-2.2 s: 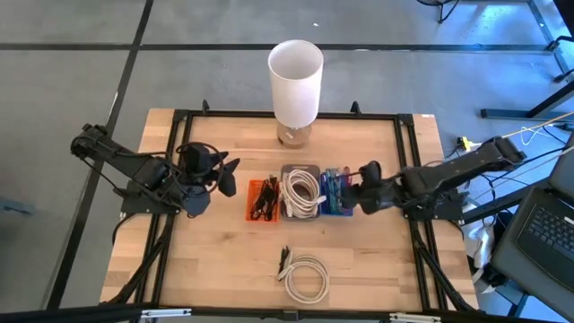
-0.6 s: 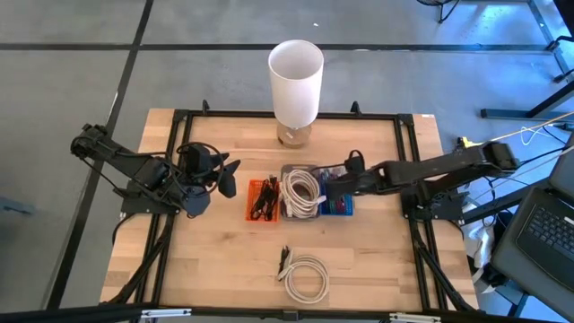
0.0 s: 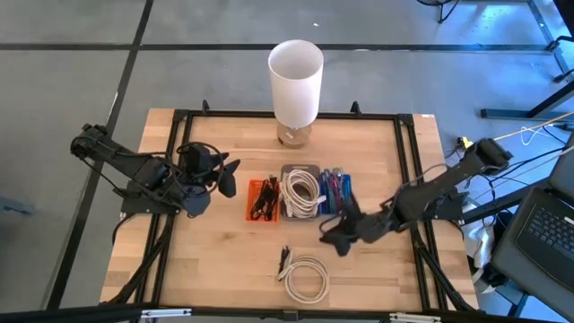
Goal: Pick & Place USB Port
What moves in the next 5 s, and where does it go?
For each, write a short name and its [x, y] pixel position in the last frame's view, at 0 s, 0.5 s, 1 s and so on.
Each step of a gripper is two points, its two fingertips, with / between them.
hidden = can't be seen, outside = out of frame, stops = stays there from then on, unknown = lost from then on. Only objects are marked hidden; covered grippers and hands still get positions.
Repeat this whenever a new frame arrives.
coiled white cable: [304, 278] [304, 278] [304, 278] [306, 276] [309, 272] [303, 224] [298, 194] [297, 191] stops
robot's left gripper: [230, 154]/[240, 160] [231, 154]/[241, 160] [231, 155]/[241, 161] [231, 157]/[241, 163] [231, 157]/[241, 163] [232, 157]/[242, 164] [233, 157]/[243, 164] [233, 157]/[243, 164] [233, 158]/[243, 165] [242, 195]/[250, 201] [263, 245]/[274, 248]
robot's right gripper: [320, 239]/[324, 234] [317, 262]/[321, 254] [315, 268]/[318, 260] [315, 267]/[318, 261] [320, 260]/[320, 259] [324, 195]/[324, 194] [312, 173]/[312, 172] [305, 177]/[305, 176] [303, 173]/[308, 167] [323, 173]/[331, 164] [356, 165]/[364, 158]

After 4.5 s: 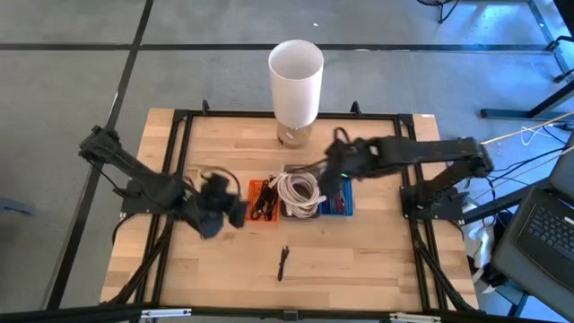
small black USB cable: [283, 263] [283, 263] [283, 263] [284, 263] [286, 262] [282, 254] [272, 219] [269, 199] stops
robot's left gripper: [242, 195]/[250, 201] [263, 245]/[274, 248] [276, 259]/[286, 261] [278, 261]/[287, 265] [285, 259]/[285, 259] [283, 260]/[283, 260] [264, 210]/[264, 210] [265, 199]/[265, 199] [266, 202]/[267, 202] [264, 200]/[270, 202] [255, 207]/[258, 212]
robot's right gripper: [323, 173]/[331, 164] [356, 165]/[364, 158] [357, 162]/[366, 155] [356, 163]/[365, 155] [355, 163]/[364, 155] [355, 164]/[364, 156] [354, 164]/[363, 157] [354, 165]/[363, 157] [354, 165]/[363, 157] [354, 166]/[363, 159] [357, 171]/[365, 163]

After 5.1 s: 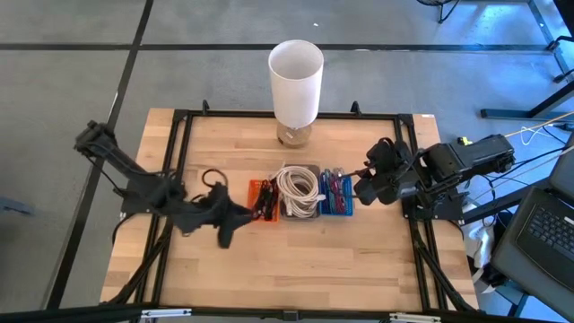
robot's left gripper: [253, 212]/[255, 218] [237, 201]/[237, 204] [200, 180]/[200, 180] [201, 164]/[201, 165] stops
robot's right gripper: [357, 172]/[365, 164] [346, 167]/[354, 160] [348, 157]/[357, 151] [348, 162]/[354, 156] [330, 176]/[330, 176] [332, 176]/[332, 176] [345, 187]/[345, 187] [355, 187]/[355, 187] [360, 182]/[360, 181] stops

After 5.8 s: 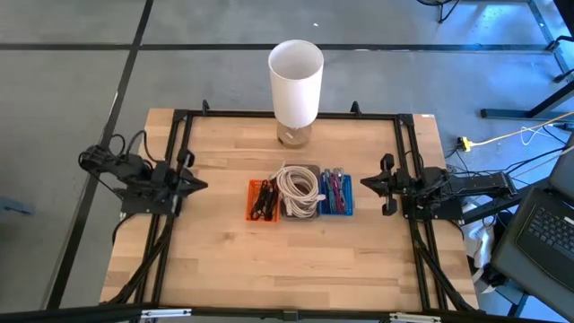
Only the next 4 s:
robot's left gripper: [208, 186]/[208, 186] [213, 182]/[213, 183] [218, 192]/[218, 192] [225, 194]/[225, 194] stops

